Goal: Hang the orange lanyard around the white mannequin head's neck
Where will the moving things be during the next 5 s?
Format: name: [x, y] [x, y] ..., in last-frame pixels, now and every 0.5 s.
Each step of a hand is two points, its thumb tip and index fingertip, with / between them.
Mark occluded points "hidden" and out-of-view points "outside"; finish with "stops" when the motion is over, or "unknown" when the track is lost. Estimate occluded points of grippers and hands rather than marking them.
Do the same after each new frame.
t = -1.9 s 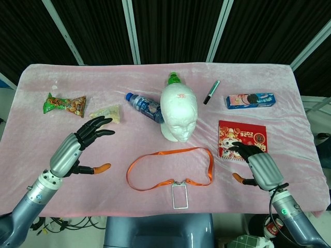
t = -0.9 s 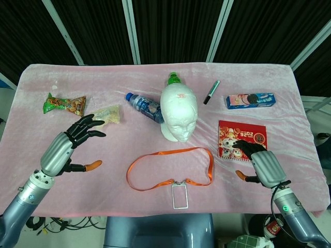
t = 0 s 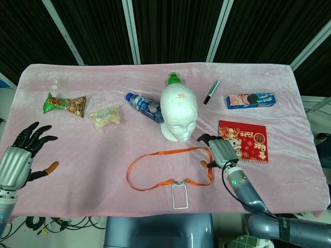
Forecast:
left robot hand: [58, 163]/[57, 138] [58, 163]/[59, 140] [61, 164]/[63, 142] [62, 164]/[64, 142] [63, 164]/[64, 142] [65, 163]/[68, 141] [87, 157]/[90, 141] [115, 153]/[116, 142] [132, 159]/[132, 149] [139, 157]/[139, 149] [143, 154]/[141, 149]
right robot hand: [201, 162]/[197, 141] [194, 152]/[192, 139] [199, 150]/[199, 142] [202, 151]/[202, 145] [203, 150]/[203, 148] stops

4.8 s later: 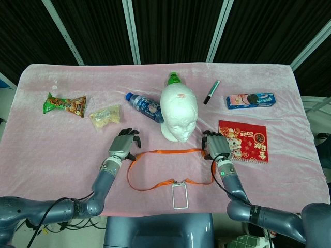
orange lanyard with badge holder: [173, 175] [173, 174] [173, 174] [174, 174] [174, 173] [176, 174] [177, 176] [180, 169] [187, 143] [183, 124] [180, 116]
left robot hand: [141, 156]/[140, 148] [145, 153]/[143, 150] [147, 155]/[146, 150] [147, 154]/[146, 149] [147, 153]/[146, 151] [155, 153]/[154, 152] [157, 159]/[156, 157] [156, 153]/[156, 151] [151, 127]/[150, 125] [145, 110]/[144, 107] [144, 100]/[142, 98]
right robot hand: [202, 151]/[203, 149] [203, 150]/[204, 149] [204, 150]/[205, 149] [205, 149]/[207, 148] [206, 148]/[207, 147] [204, 149]/[206, 148] [207, 151]/[208, 149] [220, 142]/[222, 140] [221, 120]/[223, 118] [216, 105]/[218, 102] [211, 91]/[212, 89]

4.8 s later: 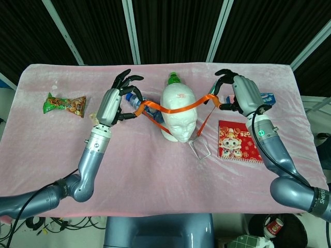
orange lanyard with badge holder: [180, 119] [178, 111] [177, 106] [175, 105] [174, 105] [175, 111] [176, 116] stops
left robot hand: [144, 103]/[142, 101] [145, 95]/[143, 92] [146, 91]/[144, 87] [148, 93]/[145, 88] [142, 94]/[139, 85] [141, 99]/[138, 80] [141, 104]/[138, 79] [124, 114]/[122, 86] [93, 134]/[91, 105] [72, 151]/[69, 122] [65, 156]/[62, 128]
right robot hand: [213, 97]/[215, 95] [207, 83]/[208, 81] [205, 74]/[207, 73] [202, 73]/[204, 72] [199, 74]/[201, 73] [198, 83]/[203, 67] [214, 84]/[224, 55] [253, 88]/[260, 64] [274, 110]/[271, 97] [248, 134]/[238, 126] [218, 144]/[208, 137]

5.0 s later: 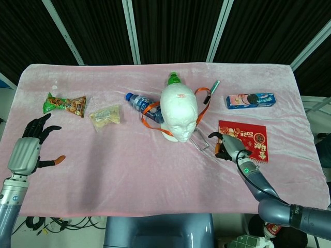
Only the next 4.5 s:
orange lanyard with badge holder: [176, 116] [176, 116] [176, 116] [176, 117] [176, 118] [176, 124] [176, 133] [176, 138] stops
right robot hand: [218, 144]/[208, 137] [205, 149]/[197, 143] [205, 149]/[198, 144] [204, 152]/[198, 152] [204, 154]/[199, 159] [201, 162]/[196, 169] [193, 174]/[188, 181] [186, 182]/[180, 186] [187, 182]/[180, 169] [226, 171]/[224, 161]

